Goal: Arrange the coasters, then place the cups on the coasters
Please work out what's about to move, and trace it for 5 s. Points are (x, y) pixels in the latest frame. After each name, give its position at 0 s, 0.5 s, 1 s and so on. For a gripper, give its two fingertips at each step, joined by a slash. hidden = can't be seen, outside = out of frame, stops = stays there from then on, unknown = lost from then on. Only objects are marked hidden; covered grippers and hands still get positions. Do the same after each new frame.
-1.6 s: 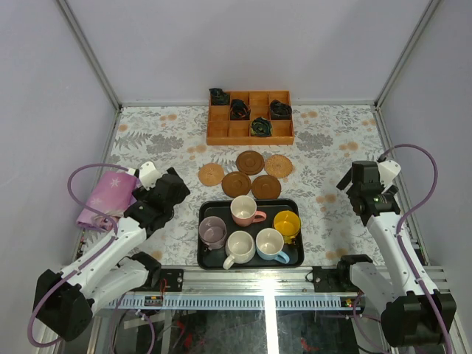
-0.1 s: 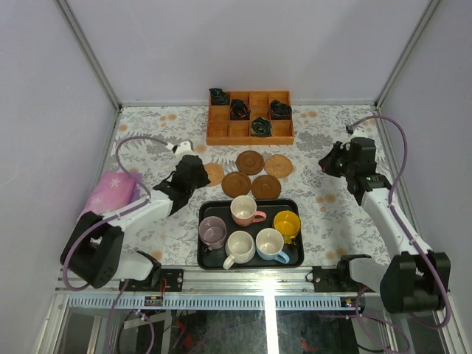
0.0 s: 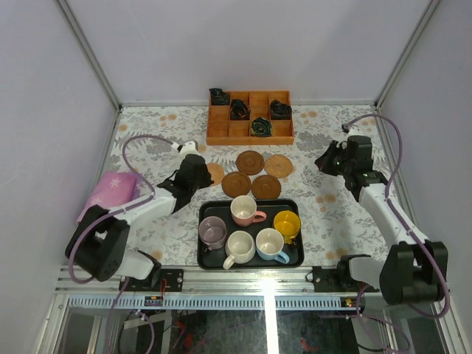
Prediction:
light woven coaster: (211, 174) hidden hidden hidden hidden hidden (189, 166) stops
dark wooden coaster: (236, 184) (236, 184) (236, 184) (235, 184) (226, 178) (216, 170) (215, 166) stops
dark wooden coaster: (250, 162) (250, 162) (250, 162) (250, 162) (251, 163) (273, 163) (281, 163) stops
dark wooden coaster: (266, 187) (266, 187) (266, 187) (266, 187) (266, 187) (268, 189) (268, 189) (268, 189) (267, 188) (260, 180) (252, 173)
light woven coaster: (278, 166) (278, 166) (278, 166) (278, 166) (279, 166) (302, 165) (309, 164) (309, 164) hidden hidden (309, 164)
robot's left gripper: (208, 174)/(209, 174) (228, 173)/(229, 172) (239, 174)/(240, 173) (236, 179)/(237, 178) (223, 172)/(224, 172) (212, 165)/(214, 164) (213, 158)/(214, 158) (208, 142)/(209, 141) (190, 164)/(192, 163) (183, 168)/(185, 167) (182, 169)/(184, 168)
robot's right gripper: (316, 161)/(316, 161) (280, 159)/(280, 159) (256, 158)/(256, 158) (250, 166)/(250, 166) (259, 167)/(259, 167) (285, 161)/(285, 161) (291, 160)/(291, 160) (288, 158)/(288, 158) (275, 187)/(275, 187) (263, 188)/(263, 188) (249, 171)/(249, 171)

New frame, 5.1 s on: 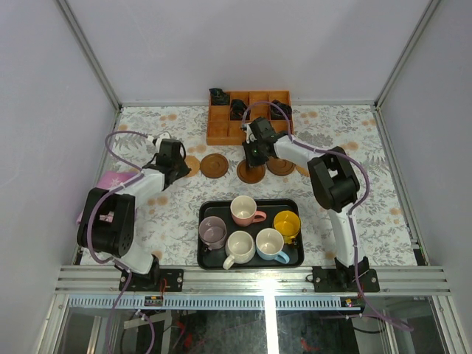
robot's left gripper: (183, 169)/(184, 169) (184, 171)/(186, 170) (186, 164)/(188, 163) (184, 165)/(185, 164) (179, 162)/(180, 161) (180, 158)/(182, 157) (180, 158)/(182, 157) (181, 159)/(183, 158) (181, 159)/(183, 158) (182, 156)/(183, 156) (174, 152)/(176, 151)
robot's right gripper: (248, 168)/(248, 168) (246, 161)/(246, 161) (248, 158)/(248, 158) (272, 140)/(273, 139) (299, 149)/(299, 149) (308, 159)/(308, 159) (310, 164)/(310, 164) (314, 162)/(314, 162) (314, 162)/(314, 162) (313, 149)/(319, 150) (321, 141)/(336, 143)

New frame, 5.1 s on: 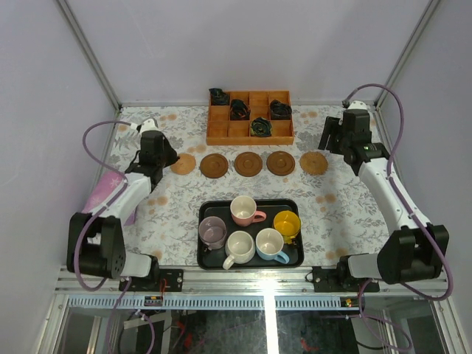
robot's left gripper: (173, 152)/(175, 151) (168, 161)/(171, 160) (171, 169)/(174, 168) (173, 173)/(176, 172) (172, 174)/(175, 172) (171, 174)/(175, 172) (172, 174)/(175, 173) (172, 174)/(175, 173) (172, 175)/(175, 173) (172, 173)/(176, 171) (179, 176)/(190, 172)
robot's right gripper: (322, 141)/(340, 144) (325, 154)/(341, 158) (321, 179)/(333, 182) (310, 190)/(310, 190) (291, 186)/(291, 186) (283, 191)/(283, 191) (286, 196)/(286, 196) (286, 196)/(286, 196) (291, 188)/(291, 188) (318, 172)/(320, 172) (341, 181)/(351, 184)

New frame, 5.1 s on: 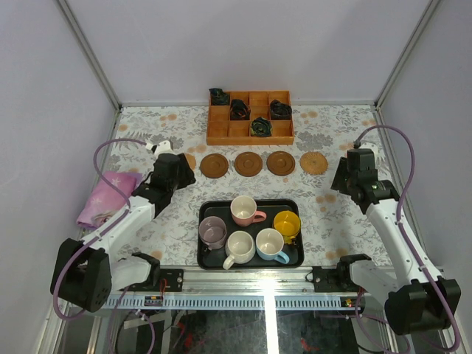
yellow cup: (287, 225) (287, 225) (287, 225) (287, 225) (287, 225) (287, 224) (285, 219) (283, 214) (282, 210) (281, 205) (291, 190)
robot's left gripper: (180, 176)/(192, 172) (181, 179)/(202, 174) (184, 177)/(205, 172) (183, 181)/(203, 175) (181, 182)/(202, 176) (181, 183)/(202, 177) (179, 183)/(200, 176) (178, 182)/(199, 175) stops
robot's right gripper: (337, 183)/(350, 186) (322, 207)/(337, 210) (317, 225)/(328, 228) (305, 234)/(319, 235) (295, 235)/(308, 233) (288, 241)/(300, 237) (289, 239)/(299, 236) (286, 233)/(294, 230) (286, 227)/(293, 225) (287, 222)/(289, 221) (296, 205)/(299, 204)

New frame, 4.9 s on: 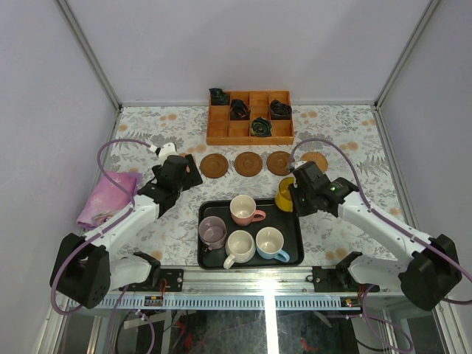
yellow cup: (288, 195) (310, 161) (316, 157) stops
robot's left gripper: (176, 181)/(197, 174) (178, 177)/(199, 171) (182, 171)/(203, 165) (183, 169)/(204, 164) (183, 170)/(204, 164) (183, 170)/(204, 165) (184, 170)/(204, 165) (184, 170)/(204, 165) (184, 171)/(205, 165) (185, 174)/(205, 169) (184, 176)/(205, 170)
robot's right gripper: (295, 212)/(297, 211) (313, 180)/(316, 180) (320, 169)/(322, 168) (318, 171)/(321, 171) (317, 170)/(320, 170) (317, 170)/(320, 170) (315, 170)/(321, 170) (314, 170)/(325, 170) (316, 174)/(322, 175) (296, 186)/(296, 186) (281, 187)/(281, 187)

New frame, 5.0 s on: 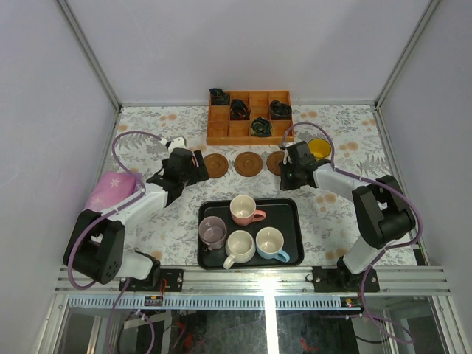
pink cup: (246, 211) (246, 211) (246, 211) (246, 211) (246, 211) (246, 211) (246, 211) (246, 209) (247, 207) (252, 198) (262, 174)
robot's left gripper: (184, 176)/(205, 170) (184, 176)/(205, 170) (184, 176)/(205, 170) (184, 176)/(205, 170) (184, 175)/(204, 170) (181, 178)/(202, 172) (180, 178)/(200, 171) (178, 181)/(198, 174) (177, 182)/(198, 175) (177, 184)/(198, 176) (182, 178)/(202, 172)
robot's right gripper: (281, 187)/(281, 187) (282, 197)/(282, 197) (283, 189)/(285, 188) (278, 179)/(291, 173) (268, 210)/(278, 199) (261, 219)/(271, 208) (256, 222)/(265, 211) (252, 219)/(260, 210) (255, 217)/(256, 215) (260, 211)/(261, 209) (270, 181)/(272, 180)

